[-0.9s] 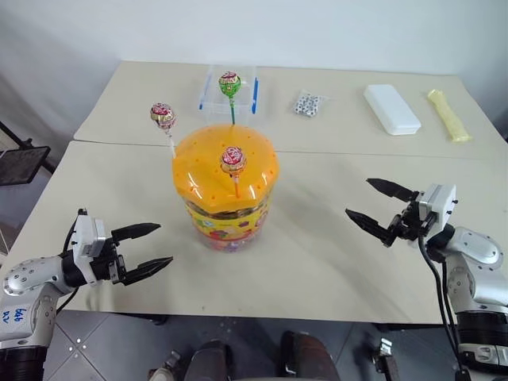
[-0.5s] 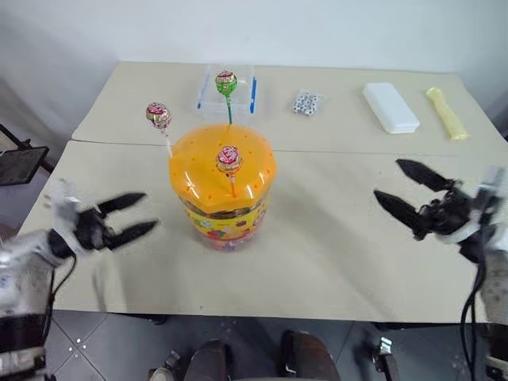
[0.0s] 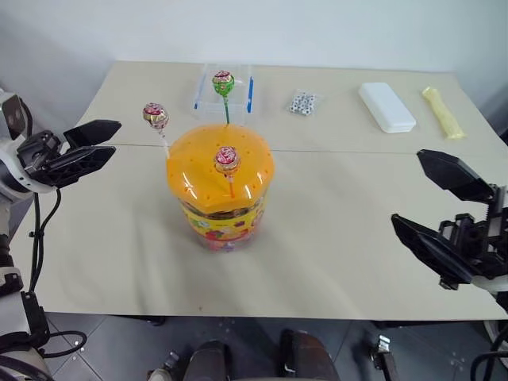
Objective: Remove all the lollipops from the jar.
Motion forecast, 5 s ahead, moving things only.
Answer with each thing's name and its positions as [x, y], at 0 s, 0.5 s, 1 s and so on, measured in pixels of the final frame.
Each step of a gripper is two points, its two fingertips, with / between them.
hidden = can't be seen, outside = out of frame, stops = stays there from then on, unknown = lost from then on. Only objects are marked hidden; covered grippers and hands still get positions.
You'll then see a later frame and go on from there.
pink lollipop with white stick: [158, 126] [156, 126] [138, 113] [75, 71] [101, 195] [135, 215] [152, 205] hidden hidden hidden hidden
orange lollipop: [227, 167] [225, 167] [231, 170] [233, 169] [241, 167] [242, 167] [233, 168] [226, 170] [229, 177] [320, 151] [397, 198]
green lollipop: [224, 93] [222, 93] [218, 94] [214, 94] [223, 94] [226, 94] [216, 94] [207, 94] [206, 95] [214, 95] [212, 95]
left gripper: [121, 124]/[116, 148] [182, 133]/[170, 163] [157, 120]/[158, 124] [90, 69]/[94, 73] [97, 199]/[101, 202] [101, 167]/[111, 189] [111, 142]/[112, 179] [127, 160]/[128, 200] [129, 164]/[131, 204] [129, 160]/[128, 209] [144, 188]/[142, 245]
right gripper: [417, 152]/[391, 216] [392, 156]/[367, 212] [395, 155]/[372, 213] [379, 150]/[370, 223] [347, 188]/[342, 249] [341, 178]/[336, 236] [299, 155]/[295, 212] [243, 151]/[236, 215] [219, 182]/[218, 200] [303, 162]/[302, 167] [389, 205]/[387, 209]

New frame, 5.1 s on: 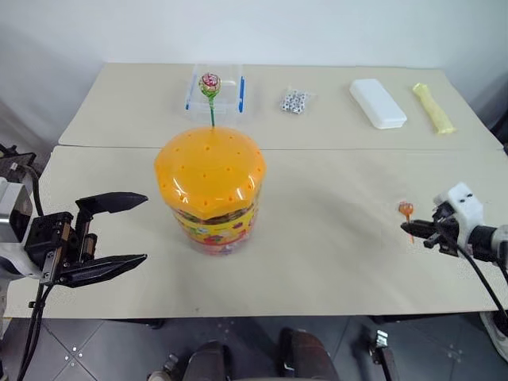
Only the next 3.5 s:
orange lollipop: [408, 218] [389, 228] [391, 229] hidden hidden hidden hidden [391, 227]
green lollipop: [210, 95] [206, 95] [209, 94] [203, 91] [197, 89] [236, 91] [323, 155] [410, 219]
left gripper: [148, 198]/[148, 256] [129, 191]/[136, 241] [102, 176]/[113, 214] [105, 168]/[117, 208] [108, 160]/[121, 202] [119, 166]/[130, 210] [135, 191]/[142, 234] [151, 216]/[155, 258]
right gripper: [402, 224]/[401, 227] [395, 187]/[383, 210] [243, 106]/[223, 129] [220, 103]/[208, 118] [198, 101]/[193, 108] [228, 102]/[226, 106] [316, 165]/[311, 170] [405, 229]/[396, 235]

